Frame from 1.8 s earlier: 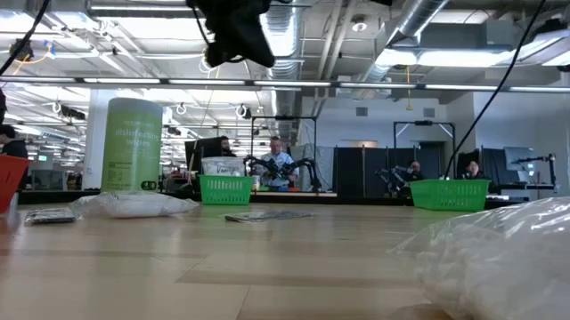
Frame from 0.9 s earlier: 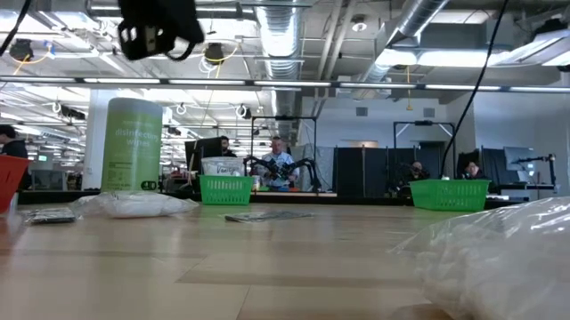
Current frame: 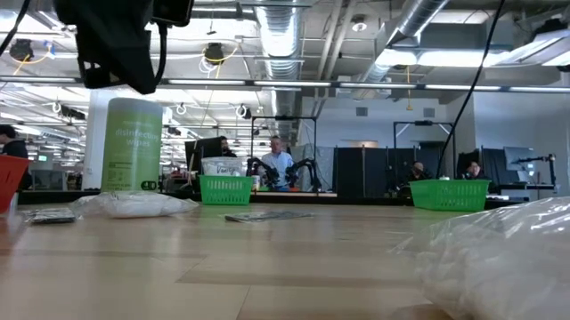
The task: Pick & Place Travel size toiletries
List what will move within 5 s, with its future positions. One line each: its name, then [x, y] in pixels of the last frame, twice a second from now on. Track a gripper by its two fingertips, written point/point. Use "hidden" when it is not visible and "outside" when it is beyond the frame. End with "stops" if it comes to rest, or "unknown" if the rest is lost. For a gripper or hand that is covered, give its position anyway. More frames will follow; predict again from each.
clear bag of cotton balls: [508, 262] [508, 262] [508, 262] [508, 262] [508, 262] [508, 262] [505, 262] [491, 262] [467, 262] [455, 262] [444, 263]
robot's left gripper: [154, 93]/[154, 93] [148, 75]/[148, 75] [120, 110]/[120, 109] [85, 140]/[85, 140] [92, 140]/[92, 140] [108, 139]/[108, 139] [111, 137]/[111, 137] [132, 131]/[132, 131] [167, 110]/[167, 110] [199, 81]/[199, 81] [217, 67]/[217, 67]
robot's right gripper: outside outside outside outside outside outside outside outside outside outside [422, 52]/[421, 59]

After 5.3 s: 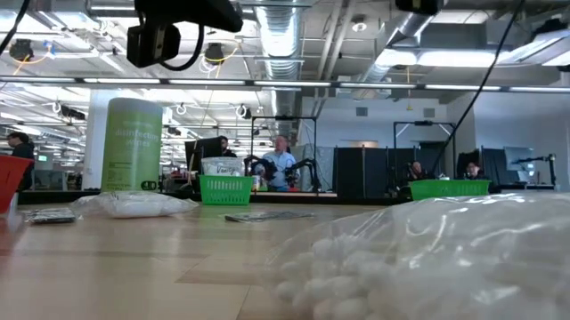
robot's left gripper: [240, 31]/[240, 31] outside [287, 16]/[287, 16] [289, 13]/[289, 13] outside outside outside [279, 15]/[279, 15] [242, 62]/[242, 62] [182, 104]/[182, 104] [103, 162]/[103, 162]
robot's right gripper: outside [375, 33]/[377, 36] [407, 124]/[410, 124] [435, 174]/[438, 173] [455, 201]/[460, 201] [445, 200]/[456, 201] [405, 161]/[418, 163] [351, 96]/[357, 105] [340, 71]/[341, 78] [340, 64]/[341, 65] [333, 60]/[333, 60]

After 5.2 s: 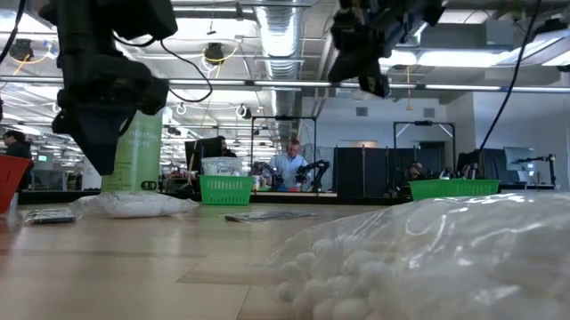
white vanity pack bag: [135, 204] [146, 203] [194, 203] [201, 204] [192, 205] [190, 205] [184, 206] [206, 193] [232, 173] [268, 135] [277, 104]
robot's left gripper: [106, 175]/[106, 175] [120, 219]/[120, 219] [186, 210]/[186, 210] [193, 208]/[193, 208] [181, 209]/[181, 209] [177, 209]/[177, 209] [174, 209]/[174, 209] [177, 209]/[177, 209] [182, 194]/[182, 194] [222, 93]/[222, 93] [237, 82]/[240, 68]
robot's right gripper: [329, 80]/[329, 81] [301, 104]/[305, 113] [273, 110]/[280, 128] [244, 142]/[255, 165] [227, 173]/[240, 196] [201, 181]/[215, 201] [211, 194]/[223, 212] [215, 197]/[223, 210] [243, 152]/[243, 152] [279, 114]/[279, 114] [303, 96]/[303, 96]

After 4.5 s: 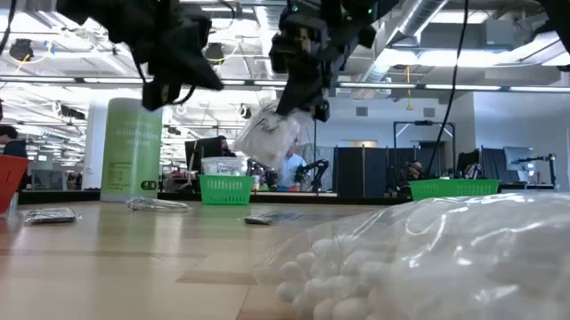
white vanity pack bag: [268, 135] [277, 104] [287, 90] [298, 88] [309, 85] [305, 83] [288, 95] [249, 128] [229, 153] [224, 169] [224, 174]
robot's left gripper: [222, 93]/[222, 93] [237, 82]/[240, 68] [278, 67]/[281, 31] [297, 71]/[298, 44] [302, 71]/[303, 45] [302, 60]/[302, 58] [294, 75]/[294, 74] [253, 107]/[253, 107] [221, 142]/[221, 142] [217, 166]/[217, 166] [217, 162]/[217, 162]
robot's right gripper: [279, 114]/[279, 114] [303, 96]/[303, 96] [297, 63]/[297, 63] [328, 70]/[328, 70] [324, 66]/[324, 66] [322, 66]/[322, 66] [327, 39]/[323, 59] outside/[321, 16] outside/[329, 13] stops

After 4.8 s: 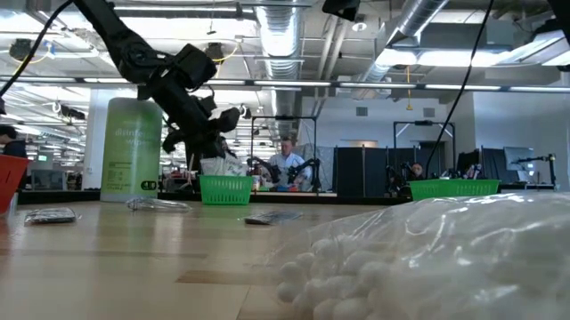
robot's left gripper: [222, 159]/[223, 158] [208, 166]/[214, 165] [229, 148]/[230, 148] [233, 175]/[233, 175] [216, 184]/[216, 184] [215, 175]/[215, 175] [241, 118]/[241, 118] [256, 73]/[256, 73] [250, 34]/[250, 34] outside [72, 72]/[72, 72]
robot's right gripper: outside/[325, 13] outside/[325, 13] outside/[325, 13] outside/[324, 13] outside/[323, 14] outside/[323, 16] outside/[329, 16] outside/[346, 7] outside outside outside

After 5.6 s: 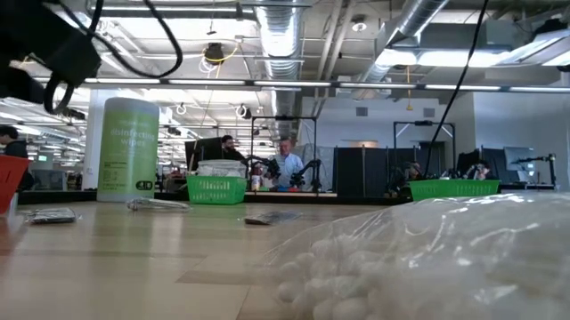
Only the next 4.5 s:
small black wrapped packet: [51, 216] [51, 216] [51, 216] [51, 216] [66, 217] [99, 218] [132, 219] stops
slim clear toiletry packet: [159, 204] [159, 204] [159, 204] [159, 204] [159, 204] [159, 204] [159, 204] [163, 205] [189, 208] [197, 209]
robot's left gripper: outside outside [25, 226]/[25, 226] [94, 164]/[94, 164] [62, 202]/[62, 202] [144, 216]/[144, 216] [174, 187]/[174, 187] [152, 198]/[152, 198] [187, 203]/[187, 203] [190, 177]/[190, 177]
robot's right gripper: outside outside outside outside outside outside [386, 26]/[386, 26] [394, 84]/[394, 84] [368, 133]/[368, 133] [292, 155]/[292, 155]

